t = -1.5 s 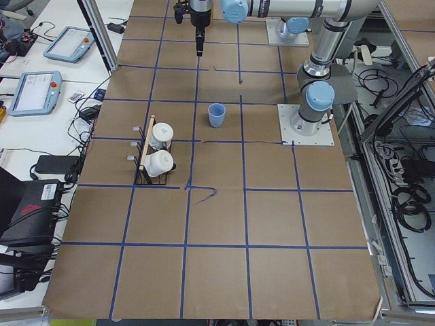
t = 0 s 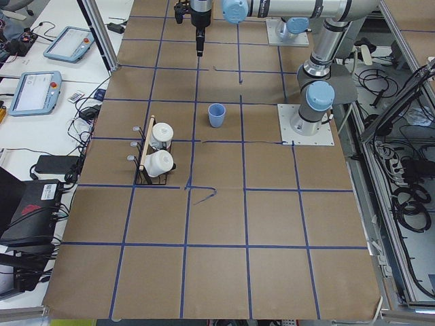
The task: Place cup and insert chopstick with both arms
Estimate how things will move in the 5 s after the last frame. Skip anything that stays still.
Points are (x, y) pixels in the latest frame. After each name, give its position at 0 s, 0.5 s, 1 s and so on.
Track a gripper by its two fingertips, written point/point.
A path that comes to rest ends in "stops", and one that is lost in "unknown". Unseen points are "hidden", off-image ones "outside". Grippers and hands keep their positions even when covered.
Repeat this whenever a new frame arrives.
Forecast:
light blue cup: (217, 115) (217, 115) (217, 115) (217, 115) (217, 115) (217, 115) (217, 115) (217, 115) (215, 111) (213, 107) (210, 80)
robot's left gripper: (200, 57)/(200, 44) (200, 59)/(200, 46) (199, 60)/(199, 47) (201, 66)/(202, 53) (208, 98)/(208, 83) (215, 117)/(214, 102) (217, 122)/(216, 107) (218, 124)/(216, 109) (218, 122)/(217, 114) (215, 113)/(215, 112) (211, 87)/(211, 86)

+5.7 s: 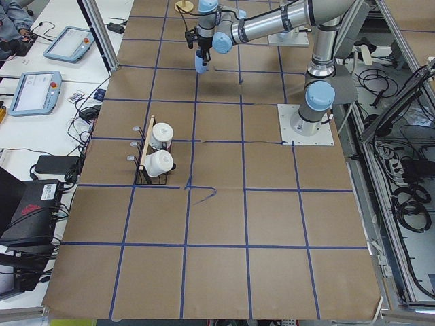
light blue cup: (201, 62) (193, 57) stops
robot's left gripper: (204, 67)/(204, 66) (195, 62)/(195, 61) (195, 62)/(195, 62) (196, 64)/(196, 64) (196, 64)/(196, 63) (188, 55)/(186, 45) (180, 56)/(182, 42) (192, 55)/(195, 41) (198, 56)/(200, 42) stops

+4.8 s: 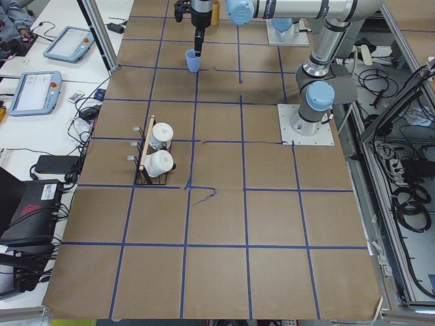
pink chopstick: hidden hidden hidden hidden hidden hidden (186, 38) (186, 42) (185, 49) stops
robot's right gripper: outside outside outside outside outside (177, 4)/(178, 3) (178, 14)/(178, 13) (181, 18)/(181, 17) (181, 19)/(182, 17) (177, 7)/(182, 0) outside

